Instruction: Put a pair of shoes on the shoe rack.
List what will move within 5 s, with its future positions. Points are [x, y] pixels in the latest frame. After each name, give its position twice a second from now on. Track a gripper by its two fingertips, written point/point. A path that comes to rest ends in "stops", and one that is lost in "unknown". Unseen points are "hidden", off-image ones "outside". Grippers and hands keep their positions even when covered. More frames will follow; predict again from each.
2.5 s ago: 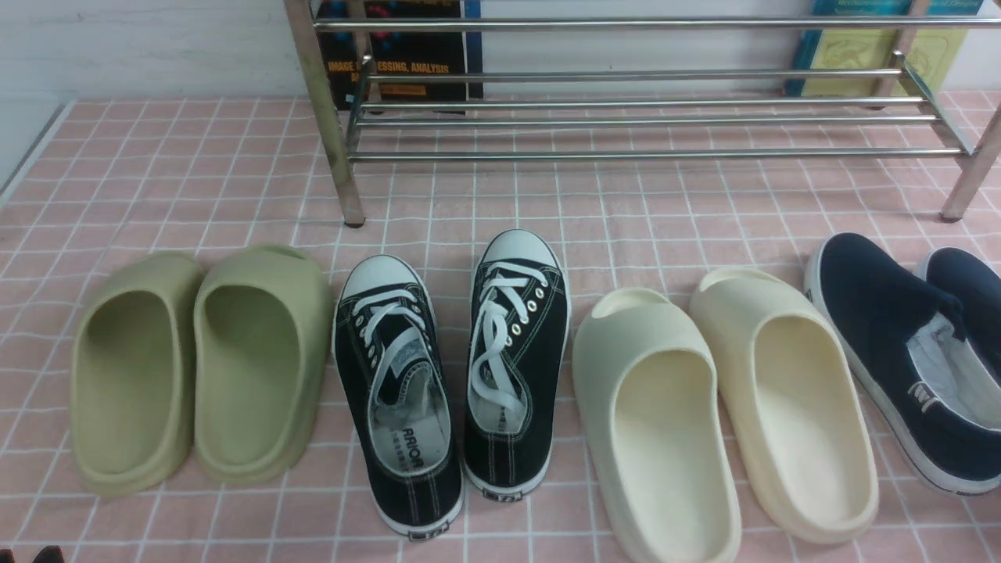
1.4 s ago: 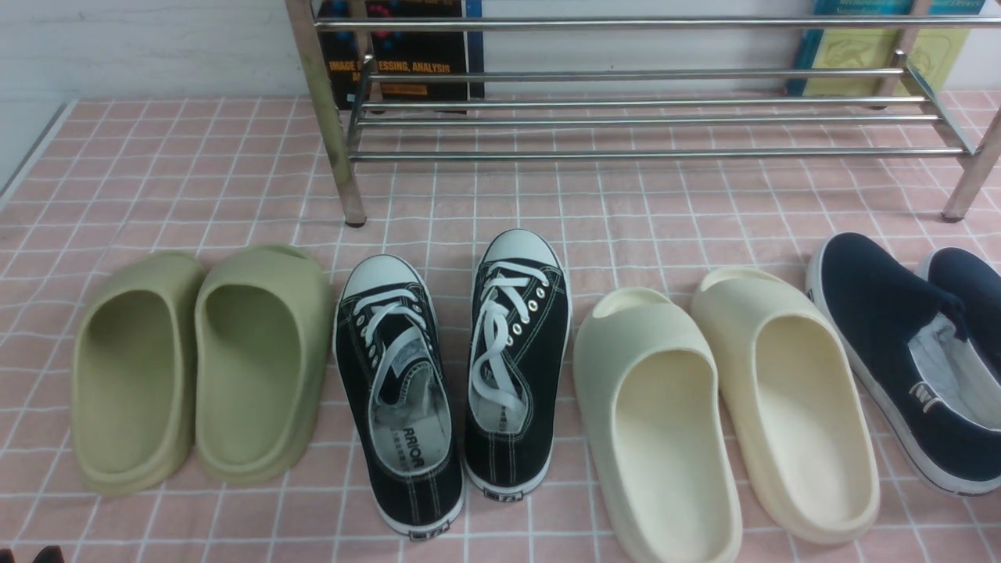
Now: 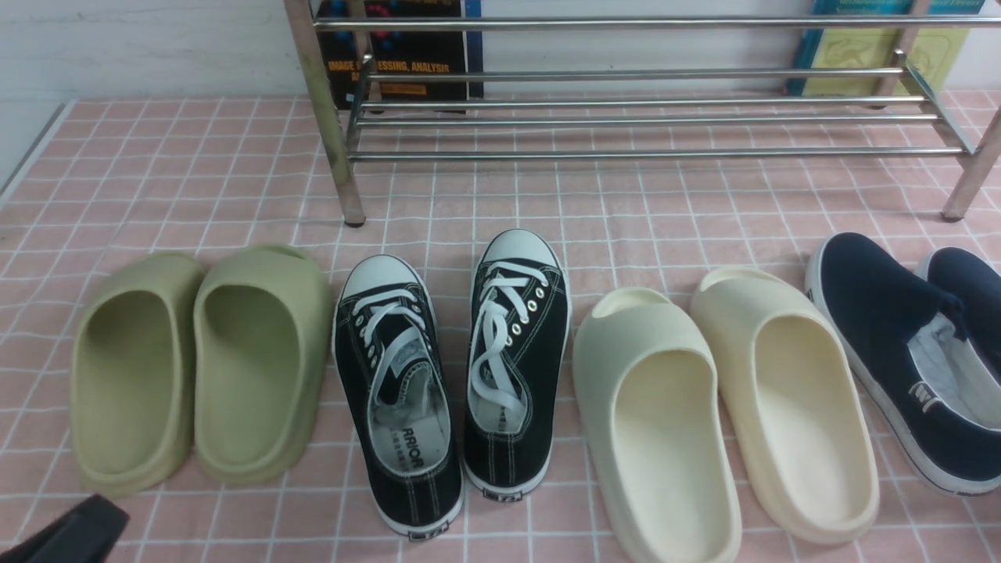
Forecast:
black lace-up sneaker: [397, 394] [397, 394] [397, 394] [400, 393] [380, 358] [409, 193] [454, 136] [460, 92] [436, 114] [432, 124] [432, 122]
robot's left gripper: [96, 522]/[108, 503] [30, 440]/[31, 440] [300, 396]/[348, 416] [373, 420]/[424, 423] [372, 301]/[375, 301] [386, 124]/[388, 124] [451, 88]/[454, 88] [462, 64]/[465, 64] [446, 36]/[475, 32] [408, 74]/[458, 80] [463, 203]/[463, 203]

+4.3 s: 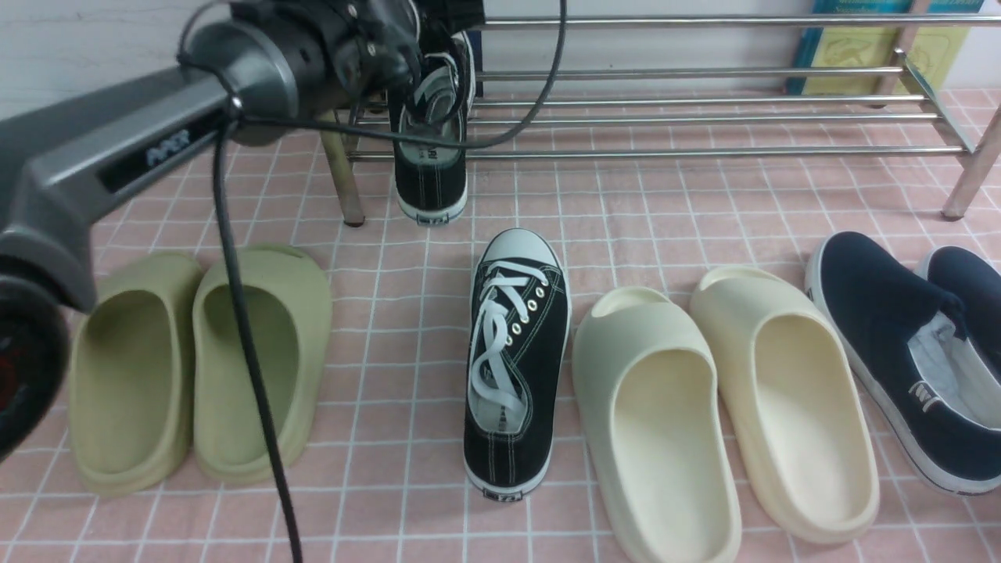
black lace-up sneaker: [515, 364] [515, 364] [515, 364] [515, 364] [515, 364] [515, 364] [515, 364] [517, 287] [519, 210] [521, 153] [520, 128]
robot's left gripper: [415, 12]/[464, 7] [462, 209]/[472, 211] [449, 211]/[449, 211] [456, 179]/[458, 179] [419, 137]/[460, 146] [414, 285]/[489, 306] [469, 364]/[528, 375] [494, 320]/[497, 320] [526, 189]/[528, 189] [523, 125]/[526, 124] [513, 111]/[521, 109]

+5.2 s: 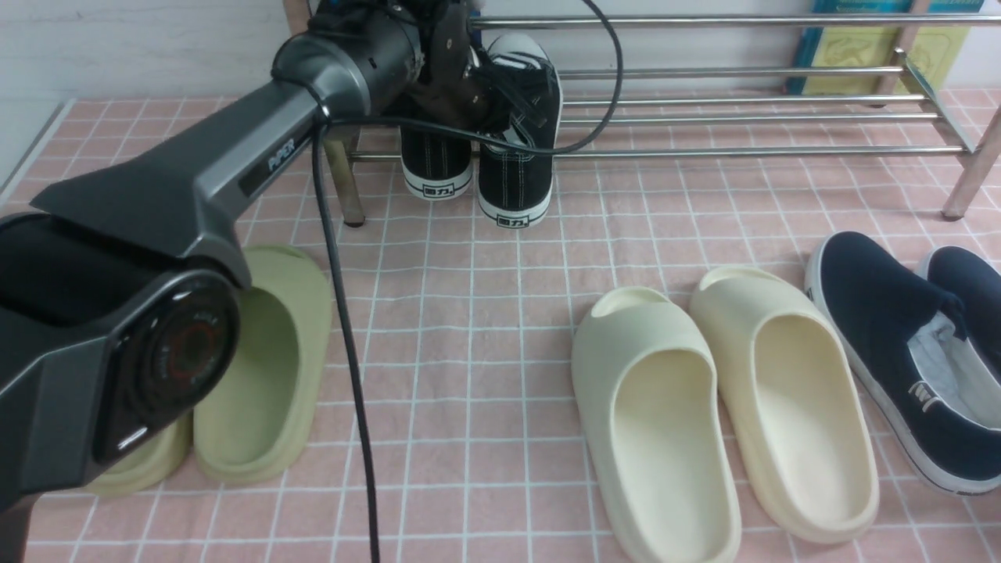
black lace-up sneaker: [518, 128] [518, 128] [518, 128] [518, 118] [518, 107] stops
robot's left gripper: [499, 110]/[525, 105] [448, 125]/[480, 129] [539, 200]/[539, 200] [540, 156]/[541, 156] [522, 126]/[523, 126] outside outside outside outside outside [45, 543]/[48, 543]

